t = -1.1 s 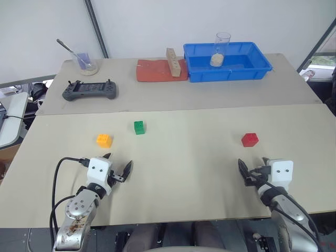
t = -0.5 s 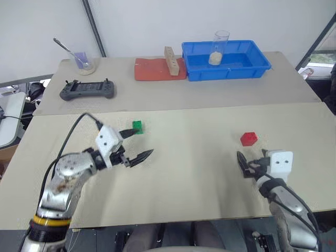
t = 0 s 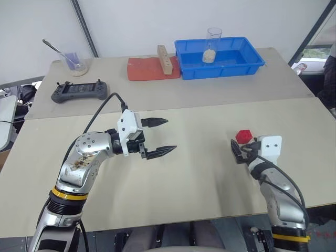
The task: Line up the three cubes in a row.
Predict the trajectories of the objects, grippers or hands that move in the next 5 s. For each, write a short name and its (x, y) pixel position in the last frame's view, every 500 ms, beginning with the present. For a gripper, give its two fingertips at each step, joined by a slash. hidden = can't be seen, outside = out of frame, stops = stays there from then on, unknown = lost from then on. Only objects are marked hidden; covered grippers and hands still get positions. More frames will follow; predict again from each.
red cube: (244, 137) (244, 136) (235, 137) (203, 154) (212, 159) (214, 157) (215, 158) (219, 158) (221, 158) (219, 158) (218, 158)
green cube: hidden hidden hidden (132, 128) (132, 128) (132, 128) (134, 127) (138, 126) (142, 126) (157, 132) (194, 157)
yellow cube: hidden hidden hidden (96, 143) (96, 143) (97, 143) (99, 142) (103, 140) (106, 138) (103, 139) (101, 140)
left gripper: (169, 121)/(177, 146) (170, 121)/(178, 147) (167, 126)/(175, 152) (159, 147)/(164, 174) (161, 154)/(165, 183) (159, 152)/(165, 179) (151, 144)/(163, 164) (140, 132)/(157, 143) (134, 124)/(152, 127) (151, 130)/(161, 135) (193, 151)/(198, 162)
right gripper: (231, 139)/(255, 138) (233, 136)/(253, 133) (227, 139)/(240, 134) (198, 161)/(202, 147) (209, 169)/(209, 153) (219, 169)/(215, 148) (221, 161)/(220, 138) (198, 141)/(204, 118) (181, 127)/(192, 104) (189, 138)/(200, 116) (205, 161)/(212, 137)

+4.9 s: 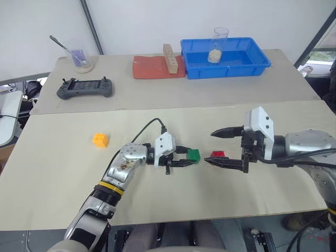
green cube: (194, 156) (197, 159) (202, 156) (201, 156) (199, 156) (203, 157) (202, 156) (202, 156) (202, 157) (199, 156) (199, 156)
yellow cube: (101, 140) (102, 140) (102, 140) (101, 140) (98, 141) (102, 139) (101, 140) (100, 139) (152, 135) (177, 160) (183, 157)
left gripper: (192, 150)/(197, 161) (196, 152)/(200, 164) (202, 149)/(206, 163) (191, 142)/(197, 163) (135, 111)/(155, 128) (82, 122)/(109, 124) (88, 133)/(112, 135) (92, 136)/(108, 137) (148, 130)/(156, 139) (177, 153)/(179, 165) (182, 151)/(184, 163)
right gripper: (204, 159)/(211, 135) (211, 166)/(218, 142) (213, 166)/(221, 142) (210, 163)/(217, 138) (200, 153)/(204, 127) (174, 147)/(177, 118) (172, 144)/(177, 115) (172, 143)/(177, 114) (192, 149)/(199, 123) (201, 156)/(209, 131) (203, 156)/(212, 132)

